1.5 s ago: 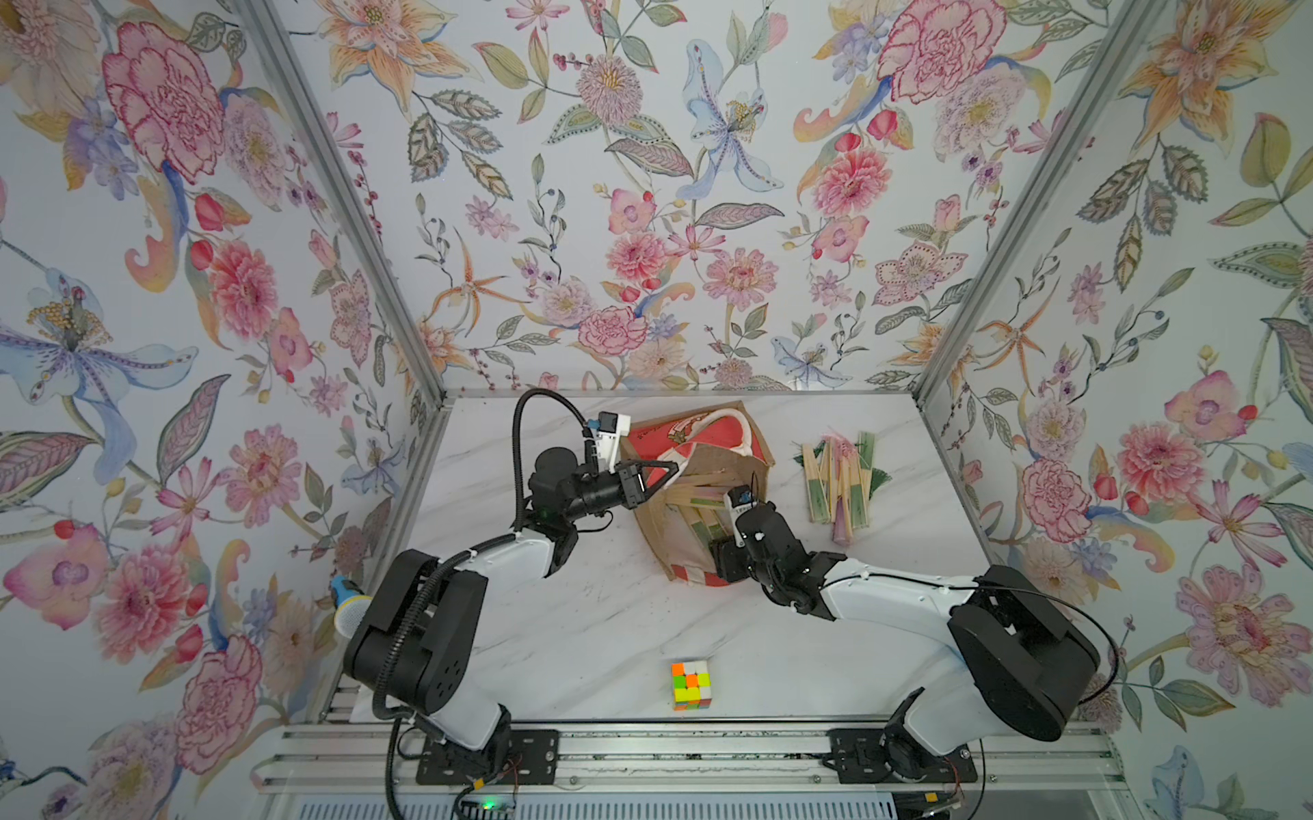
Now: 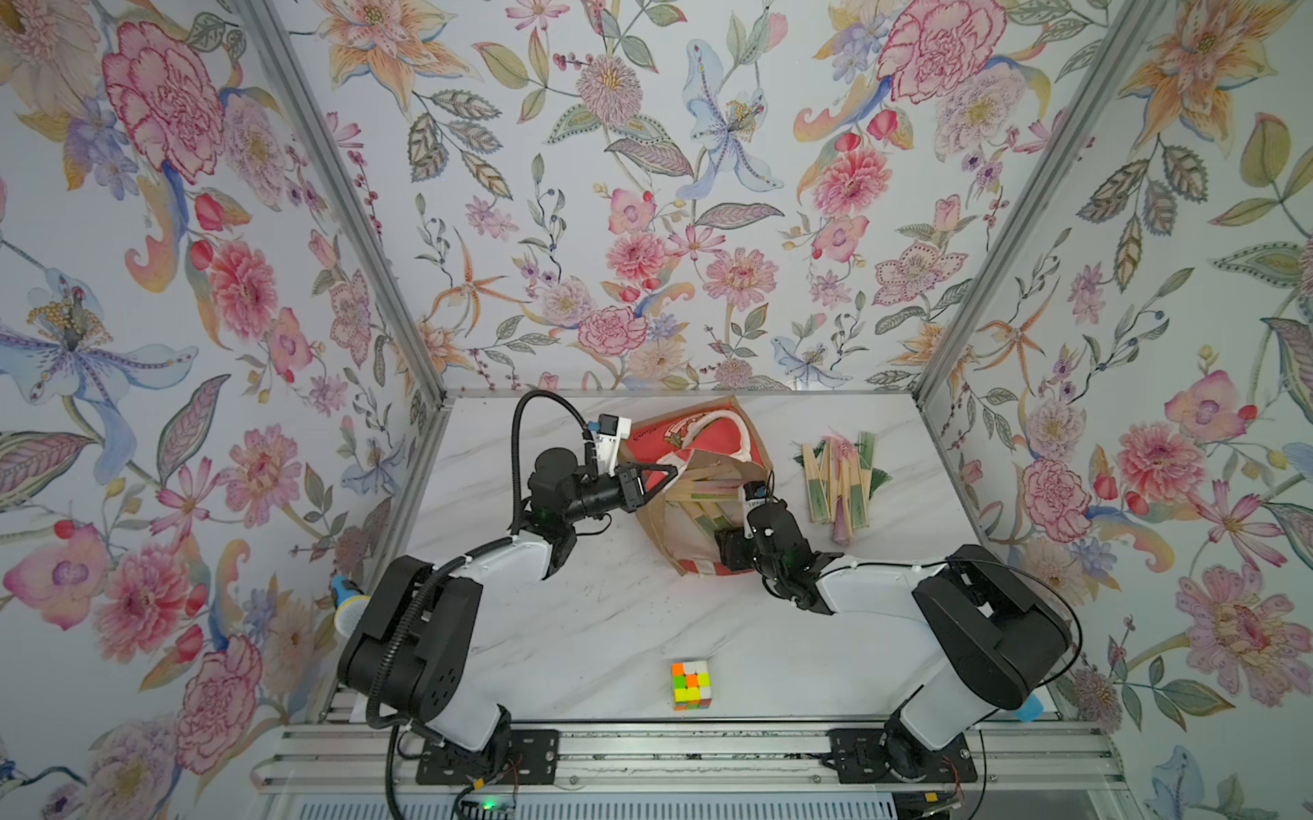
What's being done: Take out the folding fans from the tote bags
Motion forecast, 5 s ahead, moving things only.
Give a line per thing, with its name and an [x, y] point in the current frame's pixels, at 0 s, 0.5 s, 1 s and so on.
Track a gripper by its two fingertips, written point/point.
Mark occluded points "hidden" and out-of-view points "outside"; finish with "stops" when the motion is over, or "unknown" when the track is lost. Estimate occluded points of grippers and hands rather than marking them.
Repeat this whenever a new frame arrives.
robot's right gripper: [716, 533]/[742, 530] [703, 520]/[729, 517] [700, 521]/[727, 513] [689, 495]/[718, 485] [691, 503]/[718, 492] [700, 512]/[726, 503] [700, 516]/[725, 507] [696, 520]/[720, 511] [699, 525]/[723, 516] [697, 531]/[720, 521] [698, 536]/[722, 527]

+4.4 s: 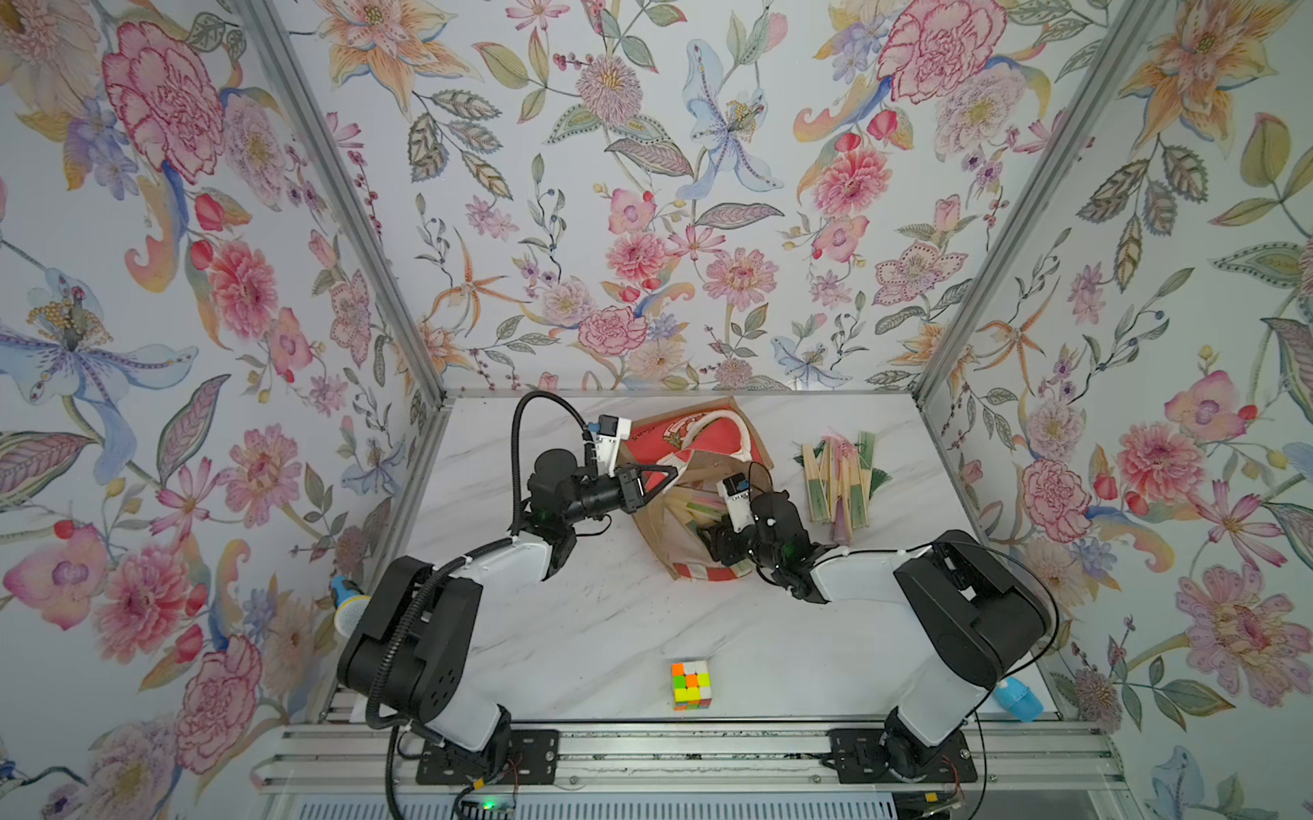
bamboo folding fan: [712, 517] [712, 517] [714, 519] [715, 520] [716, 521] [725, 533] [738, 542] [767, 537] [816, 526] [866, 515] [849, 507]
robot's right gripper: [698, 530]/[721, 520] [698, 535]/[722, 527] [698, 532]/[720, 526] [702, 532]/[718, 528] [707, 532]/[716, 530] [715, 542]/[724, 540] [730, 552]/[740, 551] [744, 540]/[753, 539] [803, 556]/[811, 553] [858, 513]/[868, 515] [869, 484]/[880, 488]

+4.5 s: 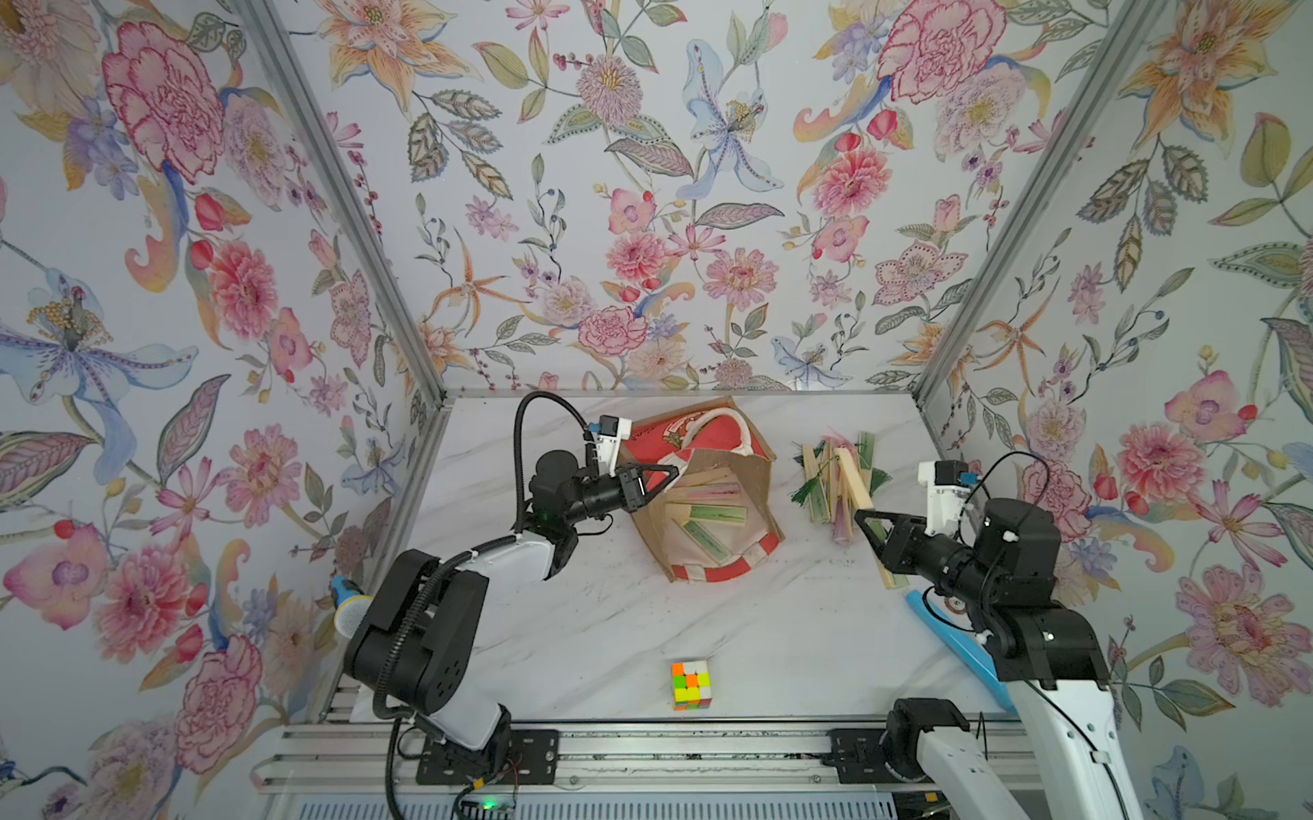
bamboo folding fan: [866, 515] [849, 507] [833, 500] [817, 492] stops
robot's right gripper: [858, 513]/[868, 515] [869, 484]/[880, 488] [840, 499]/[850, 503] [829, 480]/[854, 489] [780, 482]/[805, 471] [705, 548]/[728, 526] [686, 527]/[711, 508] [689, 540]/[712, 522] [692, 544]/[717, 529] [692, 546]/[709, 537] [693, 546]/[707, 539]

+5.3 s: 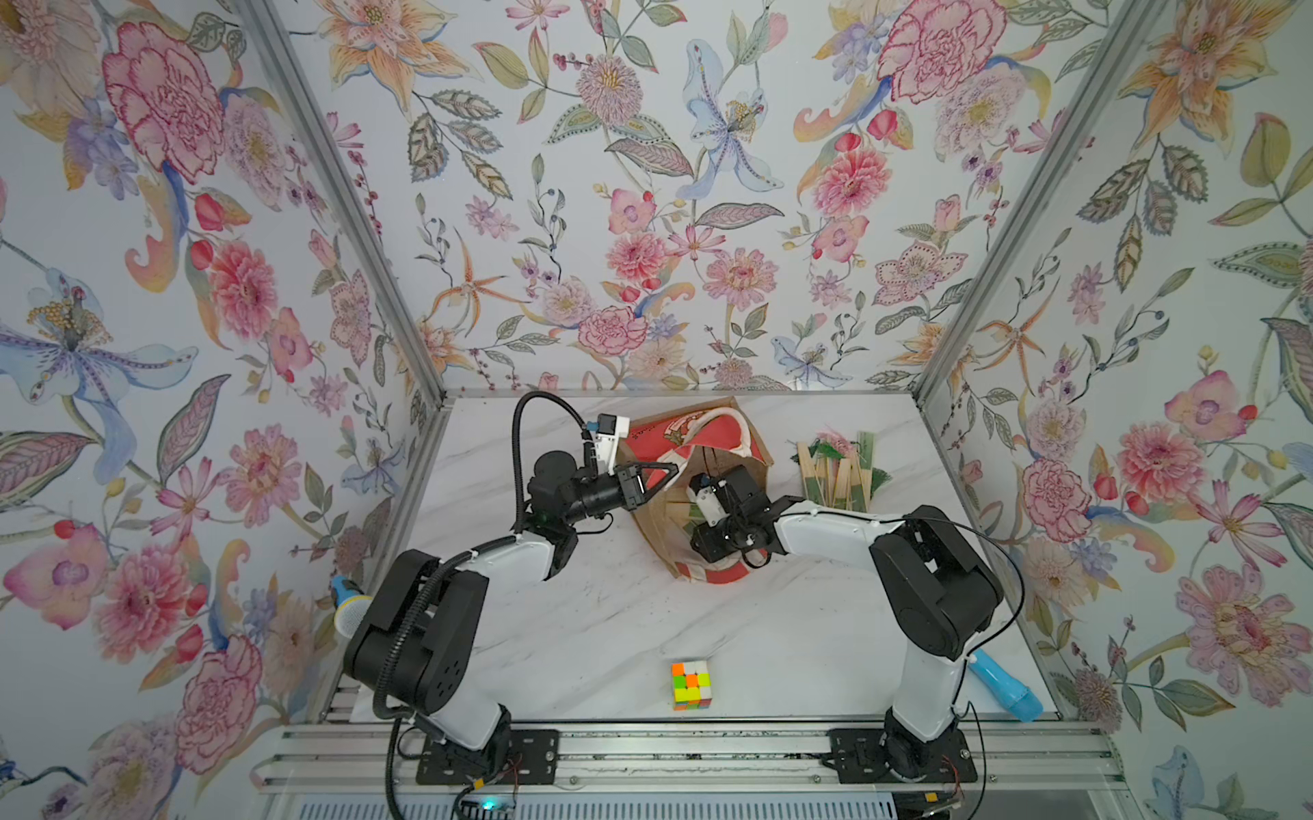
pale green tasseled folding fan: [697, 535] [697, 535] [700, 539] [700, 539] [700, 539] [700, 541] [701, 542] [705, 547] [719, 566] [759, 584] [815, 594]
robot's right gripper: [692, 547]/[705, 540] [695, 545]/[702, 542] [698, 556]/[709, 551] [699, 565]/[716, 559] [691, 547]/[715, 538] [676, 540]/[700, 534] [671, 531]/[688, 526] [681, 542]/[694, 537] [699, 565]/[711, 561] [730, 595]/[739, 590] [799, 584]/[808, 582]

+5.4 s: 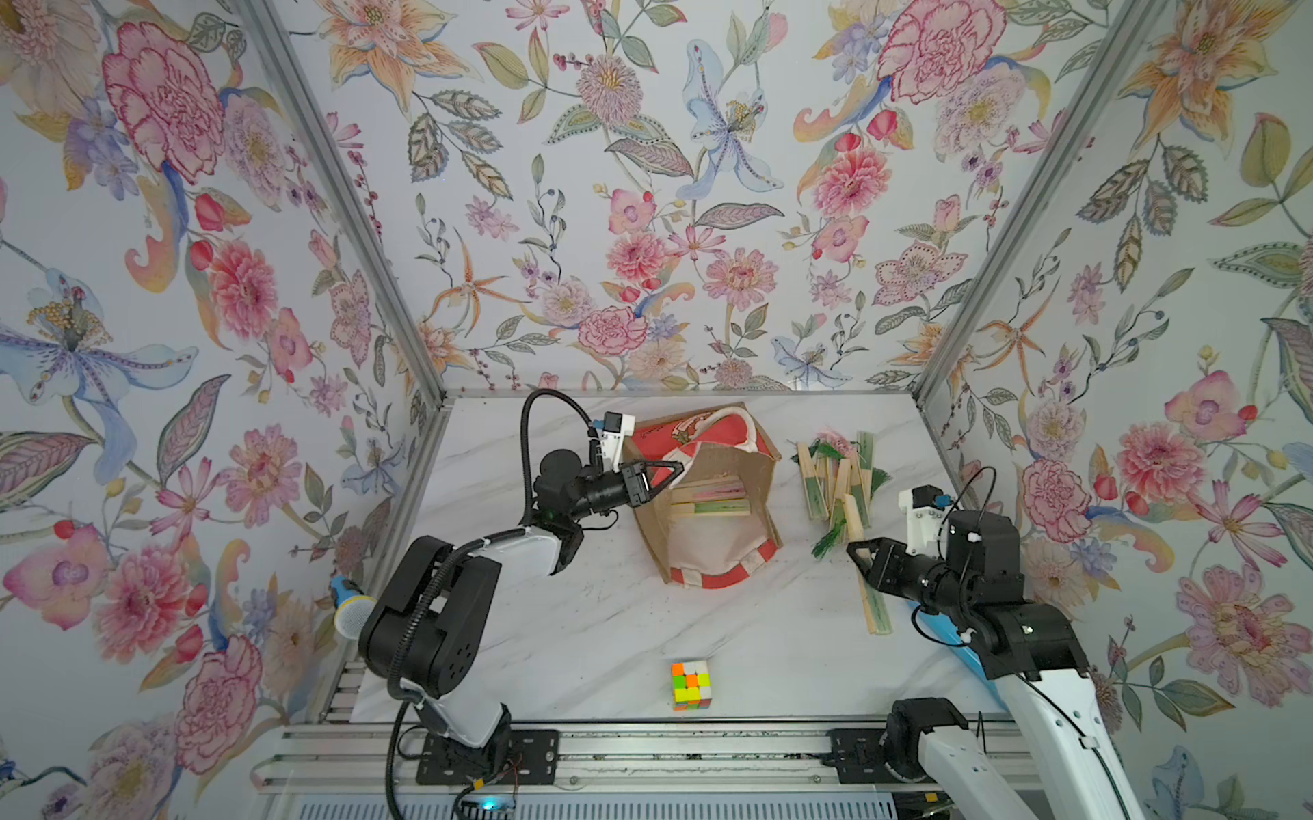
pale green tasseled folding fan: [866, 564] [871, 497] [852, 485] [839, 490] stops
robot's right gripper: [850, 546]/[861, 550] [869, 478]/[881, 483] [841, 466]/[856, 472] [838, 468]/[864, 478] [812, 488]/[838, 493] [722, 565]/[743, 555] [688, 563]/[714, 555] [682, 542]/[705, 546] [681, 521]/[698, 533] [678, 516]/[690, 530] [679, 506]/[685, 518]

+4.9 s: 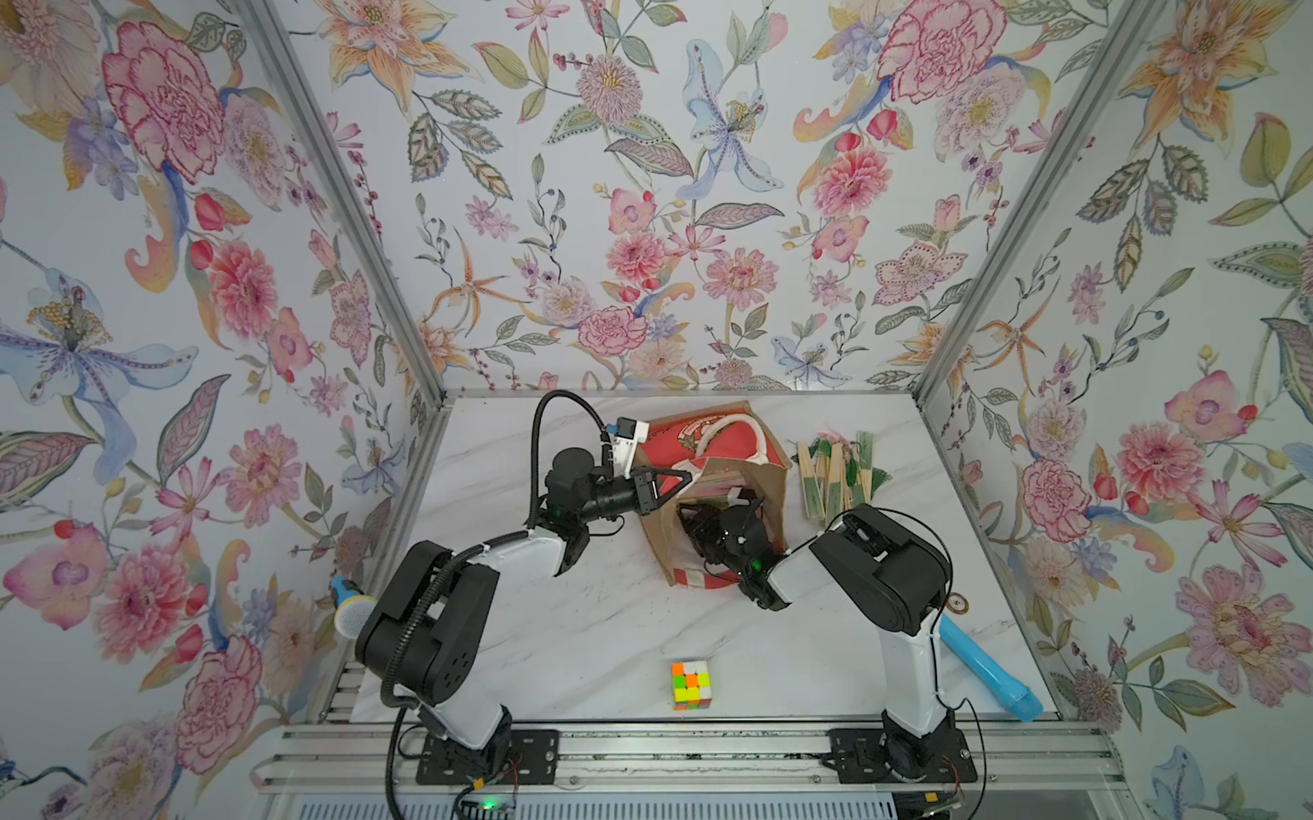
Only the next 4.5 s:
bright green folding fan: [712, 504] [713, 502] [714, 500] [716, 498] [719, 498] [725, 498] [734, 514] [776, 530] [846, 533] [924, 500]
pink folding fan: hidden hidden hidden hidden hidden [720, 494] [723, 499] [732, 517] [730, 535] [728, 537]
robot's right gripper: [678, 507]/[685, 519] [681, 499]/[685, 510] [682, 501]/[684, 505] [690, 505]/[692, 508] [693, 509]/[696, 512] [694, 506]/[698, 507] [704, 523]/[709, 522] [748, 546]/[753, 545] [821, 537]/[826, 537] [898, 505]/[905, 507]

